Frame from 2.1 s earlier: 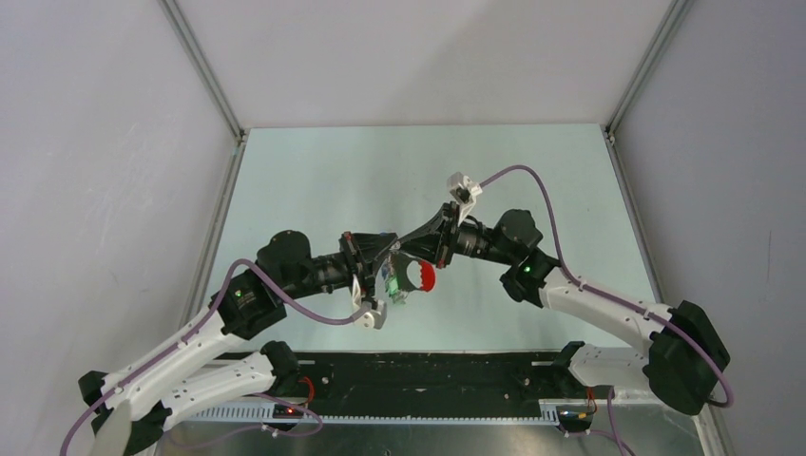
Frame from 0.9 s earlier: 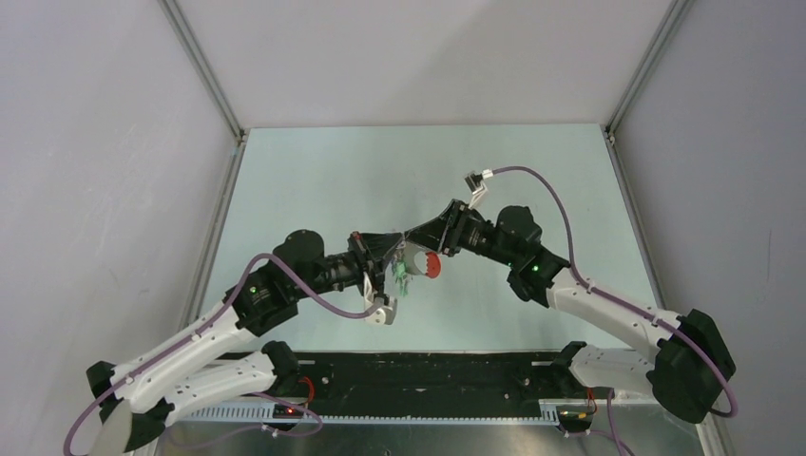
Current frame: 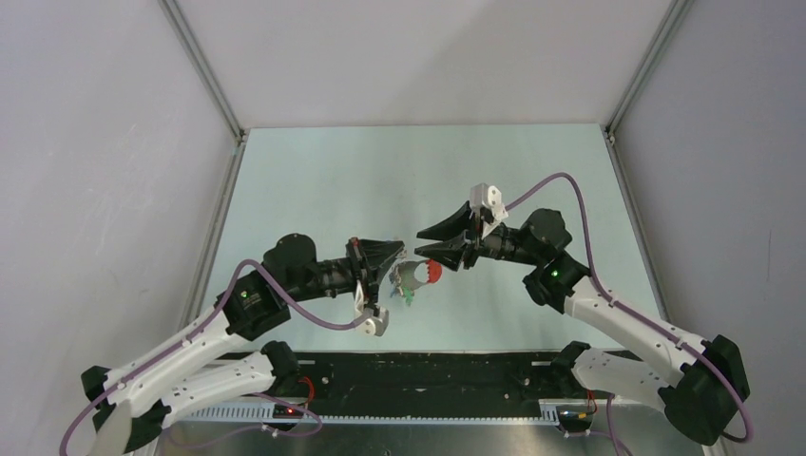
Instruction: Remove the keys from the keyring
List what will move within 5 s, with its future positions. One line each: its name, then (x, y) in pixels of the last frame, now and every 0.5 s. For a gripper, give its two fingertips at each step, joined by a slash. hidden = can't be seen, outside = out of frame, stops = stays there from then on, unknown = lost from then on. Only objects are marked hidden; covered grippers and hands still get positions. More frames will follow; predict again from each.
key with blue tag: (394, 277) (391, 289) (386, 293) (388, 290) (387, 280) (387, 275) (388, 284) (394, 284) (395, 284) (389, 286) (390, 278)
robot's right gripper: (415, 247)/(418, 233) (409, 257)/(409, 243) (402, 267)/(401, 255) (400, 261)/(400, 261) (406, 238)/(406, 238) (411, 234)/(411, 233) (425, 253)/(427, 235) (417, 256)/(417, 239) (408, 264)/(407, 251) (402, 266)/(401, 256) (403, 260)/(403, 260)

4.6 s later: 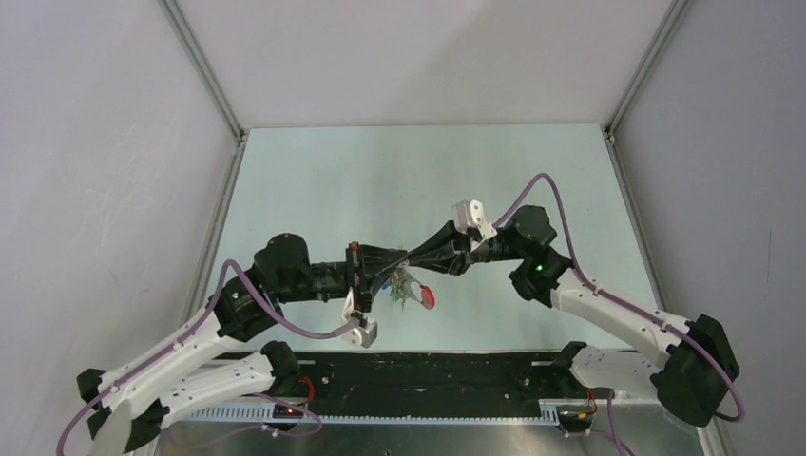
large metal keyring with red grip: (412, 288) (415, 275) (413, 270) (417, 277) (420, 281) (416, 283) (417, 290) (416, 296) (424, 276) (443, 255) (490, 226)
key with blue tag: (388, 285) (391, 275) (391, 274) (396, 284) (400, 290) (396, 291) (395, 295) (392, 292) (403, 270) (413, 259) (442, 248)
robot's left gripper: (407, 255)/(407, 255) (402, 248)/(402, 248) (403, 243)/(403, 243) (406, 247)/(406, 247) (407, 253)/(407, 253) (408, 257)/(408, 257) (408, 256)/(408, 256) (408, 258)/(408, 258) (404, 252)/(404, 252) (410, 258)/(410, 258) (442, 248)/(442, 248)
robot's right gripper: (401, 261)/(401, 259) (404, 253)/(404, 253) (396, 244)/(396, 244) (413, 224)/(418, 230) (422, 244)/(425, 226) (422, 275)/(417, 248) (409, 281)/(404, 264) (407, 273)/(407, 273) (411, 248)/(411, 248) (425, 228)/(425, 228) (509, 190)/(509, 190)

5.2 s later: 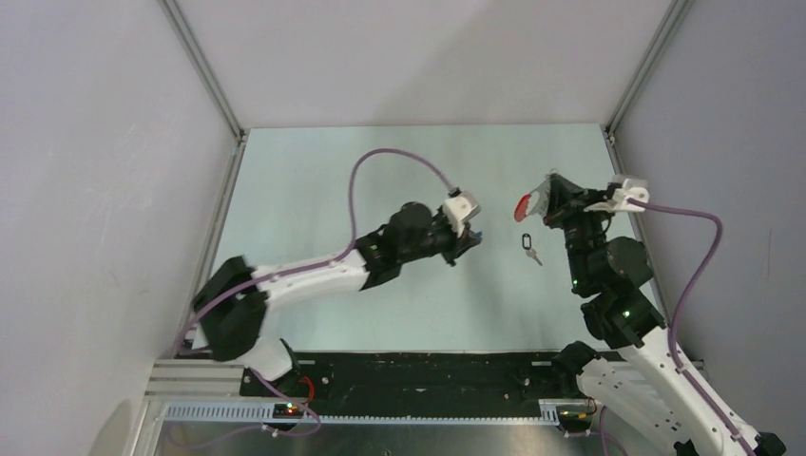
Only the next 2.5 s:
large metal keyring with red grip: (534, 202) (583, 208) (573, 224) (477, 244) (340, 283) (293, 303)
key with blue tag: (476, 236) (526, 241) (539, 272) stops
robot's left gripper: (479, 239)/(479, 239) (530, 246)/(530, 246) (505, 249)/(527, 259) (366, 190)/(391, 185) (249, 185)/(286, 174) (264, 194)/(302, 185)
robot's right gripper: (555, 174)/(555, 174) (613, 172)/(613, 172) (607, 176)/(607, 176) (506, 215)/(506, 215) (366, 170)/(398, 138) (431, 194)/(467, 175)

